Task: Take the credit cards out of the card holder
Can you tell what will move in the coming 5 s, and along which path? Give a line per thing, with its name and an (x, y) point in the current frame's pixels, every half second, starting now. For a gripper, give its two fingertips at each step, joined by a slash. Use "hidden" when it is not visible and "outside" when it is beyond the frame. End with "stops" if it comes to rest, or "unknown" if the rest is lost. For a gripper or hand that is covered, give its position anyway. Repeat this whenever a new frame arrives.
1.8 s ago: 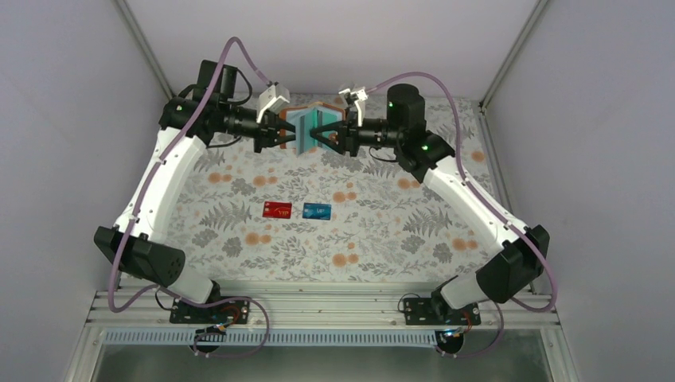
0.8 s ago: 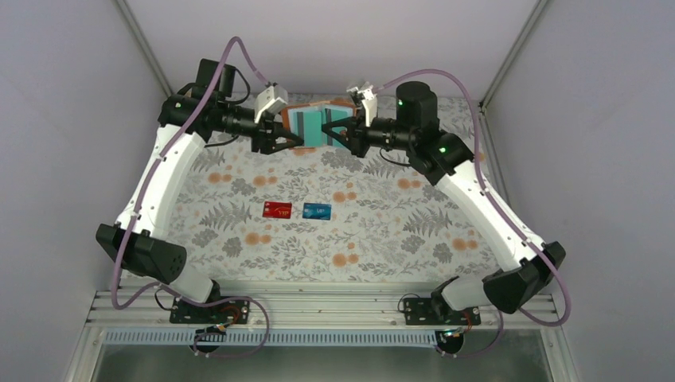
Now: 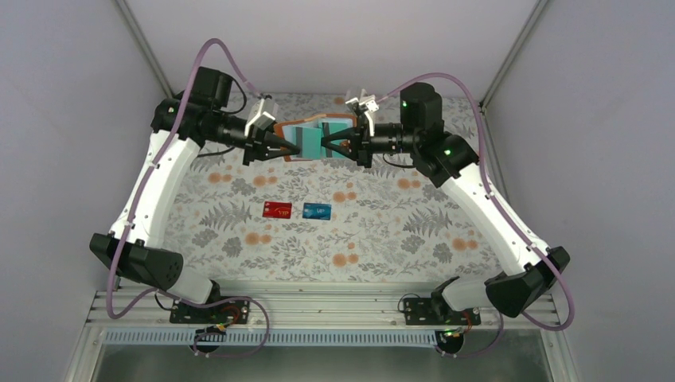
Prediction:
brown card holder: (315, 138) (318, 140) (317, 141) (316, 142) (314, 142) (316, 146) (317, 151) (317, 151) (317, 150) (297, 137) (274, 122)
teal credit card: (308, 142) (310, 142) (310, 144) (310, 145) (310, 147) (312, 150) (314, 153) (318, 153) (329, 152) hidden hidden
teal credit card: (334, 139) (335, 139) (335, 139) (334, 138) (333, 137) (334, 144) (335, 151) (335, 151) (333, 150) (312, 136) (287, 120)
robot's left gripper: (300, 146)/(299, 149) (302, 150)/(302, 151) (302, 148)/(302, 149) (302, 152)/(302, 152) (302, 153)/(302, 154) (301, 157)/(300, 158) (301, 158)/(301, 159) (301, 158)/(301, 158) (301, 156)/(301, 157) (277, 136)/(278, 136) (259, 125)/(260, 126)
robot's right gripper: (320, 141)/(321, 139) (338, 132)/(346, 121) (327, 150)/(328, 141) (321, 147)/(322, 140) (318, 144)/(318, 144) (322, 147)/(322, 146) (324, 150)/(324, 148) (323, 147)/(323, 147) (332, 145)/(332, 145) (365, 119)/(366, 119) (361, 200)/(361, 200)

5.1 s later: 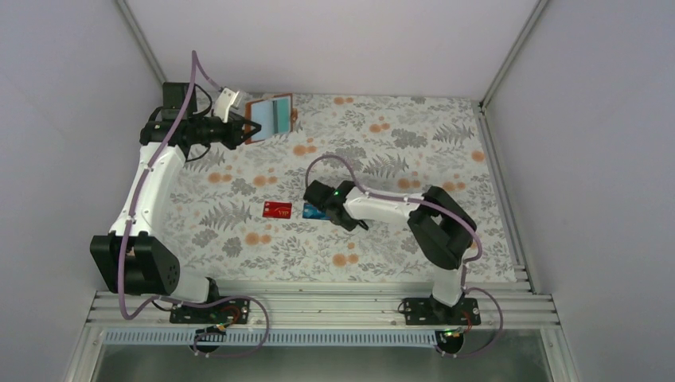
brown card holder: (269, 118) (271, 118) (271, 118) (271, 118) (271, 118) (276, 121) (289, 132) (304, 146) (307, 145) (316, 142) (307, 145)
teal credit card: (282, 116) (283, 116) (283, 116) (283, 116) (283, 116) (289, 119) (304, 132) (321, 148) (321, 147) (328, 145) (314, 147)
robot's left gripper: (259, 125)/(260, 126) (260, 126)/(261, 126) (260, 126)/(261, 126) (260, 126)/(261, 126) (260, 126)/(261, 126) (263, 128)/(263, 129) (285, 141)/(285, 142) (284, 150)/(284, 151) (275, 133)/(277, 144) (288, 130)/(292, 141) (299, 141)/(301, 147)
robot's right gripper: (359, 206)/(360, 206) (362, 216)/(362, 215) (360, 220)/(360, 219) (356, 218)/(356, 217) (353, 221)/(354, 209) (347, 215)/(354, 192) (338, 138)/(363, 108) (329, 152)/(333, 137) (332, 142)/(332, 140) (334, 143)/(335, 142) (317, 147)/(318, 145)

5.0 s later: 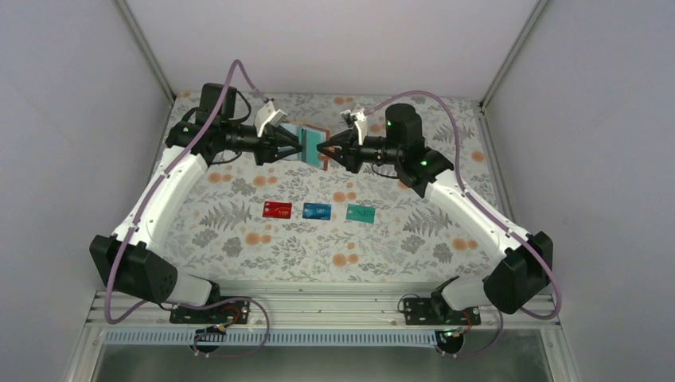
brown card holder: (307, 145) (305, 147) (303, 149) (304, 149) (306, 151) (306, 153) (306, 153) (306, 153) (306, 154) (311, 153) (326, 145)
robot's right gripper: (317, 147)/(318, 145) (318, 151)/(318, 149) (319, 151)/(320, 147) (321, 153)/(321, 151) (322, 154)/(322, 153) (323, 159)/(324, 154) (324, 154)/(324, 152) (323, 153)/(323, 150) (323, 154)/(324, 153) (332, 152)/(332, 150) (351, 144)/(351, 142)

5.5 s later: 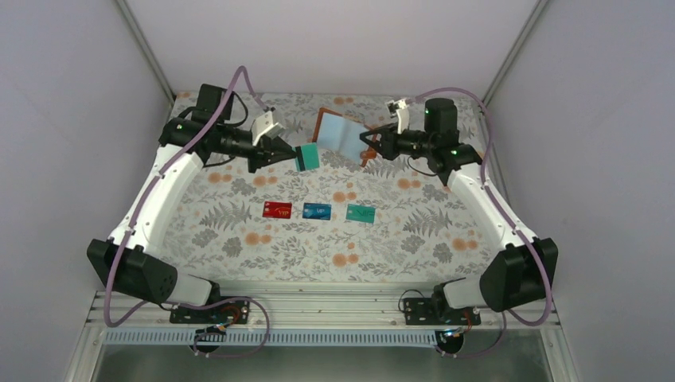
brown card holder: (342, 136) (332, 168) (319, 209) (308, 246) stops
teal credit card: (307, 157) (308, 156) (309, 152) (309, 149) (310, 154) (310, 158) (322, 149) hidden hidden hidden (362, 212)
robot's left gripper: (296, 153)/(296, 153) (297, 145)/(297, 145) (297, 144)/(297, 144) (297, 145)/(297, 145) (297, 153)/(297, 153) (297, 154)/(297, 154) (296, 133)/(298, 161) (271, 116)/(290, 139) stops
robot's right gripper: (361, 136)/(362, 135) (335, 175)/(336, 175) (316, 235)/(317, 235) (316, 200)/(335, 195) (325, 151)/(335, 131) (316, 152)/(318, 148) (326, 146)/(326, 146) (361, 185)/(362, 185) (360, 206)/(360, 205) (355, 210)/(355, 210) (354, 218)/(355, 214)

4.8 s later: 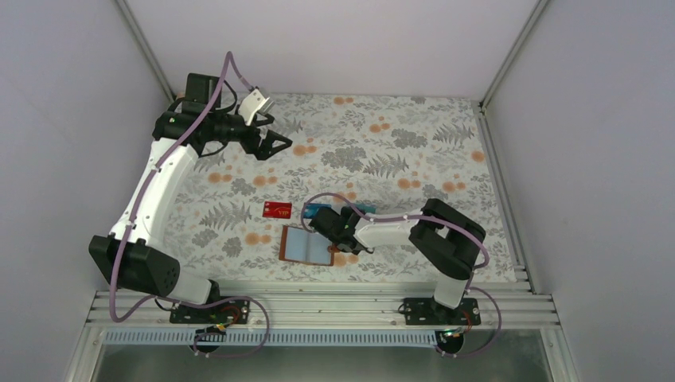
robot's left gripper: (274, 119)/(291, 142) (274, 119)/(291, 142) (277, 167)/(293, 180) (277, 218)/(294, 216) (290, 242)/(299, 238) (295, 242)/(295, 241) stops
robot's right gripper: (354, 216)/(354, 213) (355, 219)/(356, 213) (325, 204)/(341, 182) (306, 233)/(320, 228) (316, 246)/(327, 244) (319, 238)/(330, 238) (323, 242)/(330, 242) (315, 241)/(321, 240) (300, 235)/(308, 233) (302, 240)/(310, 238) (300, 241)/(309, 238)

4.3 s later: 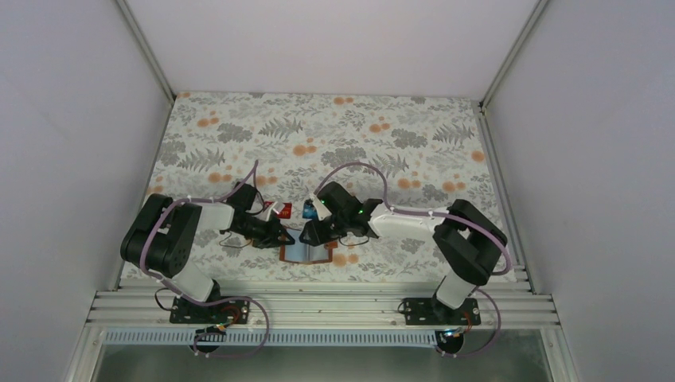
robot's left gripper: (294, 243)/(294, 243) (293, 243)/(295, 242) (294, 242)/(294, 241) (294, 241)/(294, 241) (294, 241)/(294, 241) (294, 241)/(294, 241) (294, 241)/(294, 241) (293, 239)/(299, 236) (288, 232)/(296, 226) (290, 231)/(292, 230) (290, 232)/(290, 231)
robot's right gripper: (300, 240)/(309, 237) (302, 241)/(309, 239) (310, 240)/(317, 238) (317, 235)/(326, 234) (312, 241)/(326, 242) (311, 242)/(326, 243) (303, 240)/(317, 240) (294, 238)/(306, 238) (283, 238)/(294, 237) (281, 241)/(292, 238) (312, 241)/(327, 241)

